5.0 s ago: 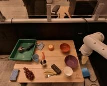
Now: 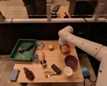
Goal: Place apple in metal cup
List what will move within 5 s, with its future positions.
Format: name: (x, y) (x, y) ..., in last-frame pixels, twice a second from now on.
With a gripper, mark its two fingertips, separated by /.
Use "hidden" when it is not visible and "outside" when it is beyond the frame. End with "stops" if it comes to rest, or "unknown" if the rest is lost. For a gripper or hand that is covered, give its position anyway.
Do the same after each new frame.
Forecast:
robot's right gripper: (63, 51)/(58, 42) (62, 50)/(57, 41) (60, 50)/(56, 41) (59, 49)/(55, 40) (58, 49)/(53, 40) (57, 49)/(52, 41) (56, 49)/(50, 41) (55, 48)/(49, 41) (54, 48)/(48, 41) (54, 48)/(47, 41) (53, 48)/(46, 42)

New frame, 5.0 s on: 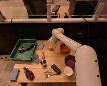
robot's right gripper: (53, 48)/(46, 42) (53, 48)/(46, 42) (53, 48)/(46, 42) (54, 48)/(46, 43) (54, 48)/(46, 43) (54, 48)/(46, 43) (53, 48)/(47, 44) (51, 47)/(49, 45) (51, 45)/(51, 44) (52, 45)/(51, 45) (52, 46)/(51, 45)

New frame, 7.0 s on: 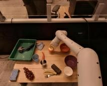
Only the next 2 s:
red-yellow apple: (51, 50) (51, 50) (50, 50) (48, 51) (44, 53)
robot's right gripper: (51, 48)/(50, 48) (51, 49)/(50, 48) (50, 49)/(50, 49) (48, 50)/(48, 50) (44, 52)/(43, 52)

